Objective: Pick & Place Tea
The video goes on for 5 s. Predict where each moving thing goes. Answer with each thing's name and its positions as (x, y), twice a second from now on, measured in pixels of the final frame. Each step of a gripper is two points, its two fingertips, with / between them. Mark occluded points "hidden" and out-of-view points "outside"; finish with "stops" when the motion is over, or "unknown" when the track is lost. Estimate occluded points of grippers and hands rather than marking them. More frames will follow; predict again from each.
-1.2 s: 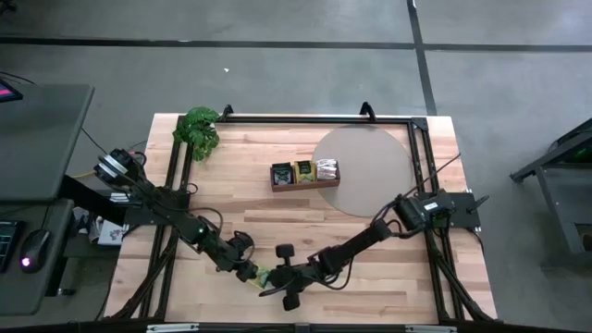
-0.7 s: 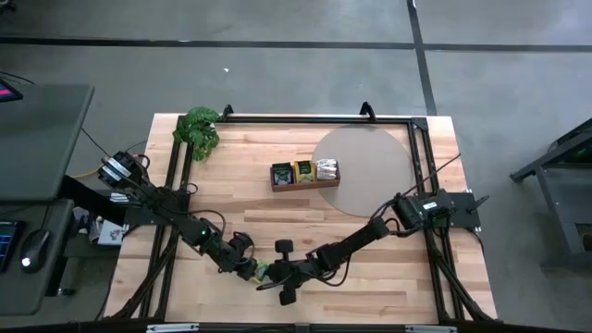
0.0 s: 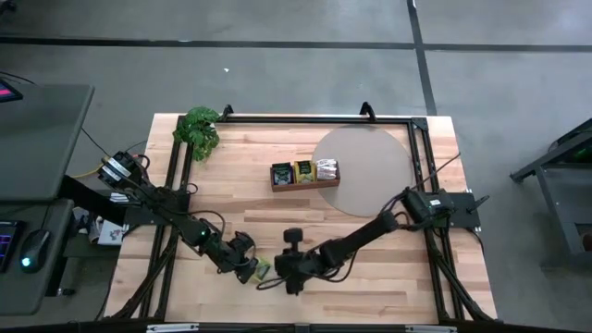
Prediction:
yellow-green tea packet: (259, 269) (268, 253) (289, 218) (304, 184) hidden hidden hidden hidden (301, 172) stops
robot's left gripper: (254, 272)/(254, 272) (261, 258)/(261, 258) (278, 226)/(278, 226) (291, 181)/(291, 181) (301, 168)/(301, 168) (297, 171)/(297, 171) (296, 177)/(296, 177) (296, 167)/(295, 176) (295, 168)/(296, 178) (267, 189)/(267, 198) (250, 190)/(250, 198)
robot's right gripper: (276, 259)/(276, 259) (315, 231)/(315, 231) (334, 216)/(334, 216) (337, 209)/(337, 209) (340, 211)/(340, 211) (340, 211)/(340, 211) (339, 211)/(339, 211) (339, 211)/(339, 211) (350, 206)/(350, 206) (373, 190)/(373, 190) (382, 179)/(382, 179)

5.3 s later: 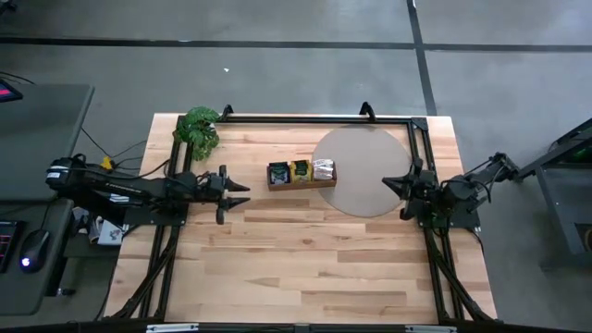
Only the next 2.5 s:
robot's right gripper: (382, 180)/(382, 180) (379, 187)/(379, 187) (373, 193)/(373, 193) (373, 188)/(373, 188) stops

